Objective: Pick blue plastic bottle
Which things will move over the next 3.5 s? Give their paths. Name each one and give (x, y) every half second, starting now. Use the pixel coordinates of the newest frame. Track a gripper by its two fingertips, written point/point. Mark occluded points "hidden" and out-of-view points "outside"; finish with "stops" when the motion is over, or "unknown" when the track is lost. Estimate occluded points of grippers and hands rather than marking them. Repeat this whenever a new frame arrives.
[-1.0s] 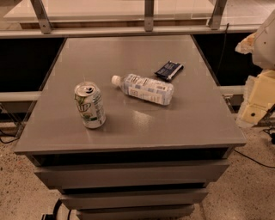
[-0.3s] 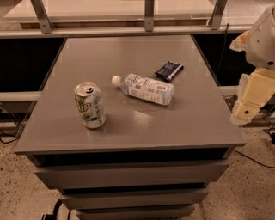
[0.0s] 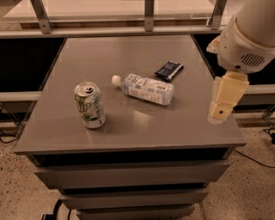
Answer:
clear plastic bottle with blue-white label: (144, 89) (144, 89) (144, 89) (144, 89) (144, 89) (141, 94) (142, 89) (145, 83)
robot gripper: (214, 122)/(209, 49) (185, 121)/(180, 57) (163, 121)/(159, 63) (151, 119)/(149, 70) (145, 117)/(144, 76) (143, 113)/(144, 88) (146, 105)/(146, 85) (149, 98)/(149, 79)

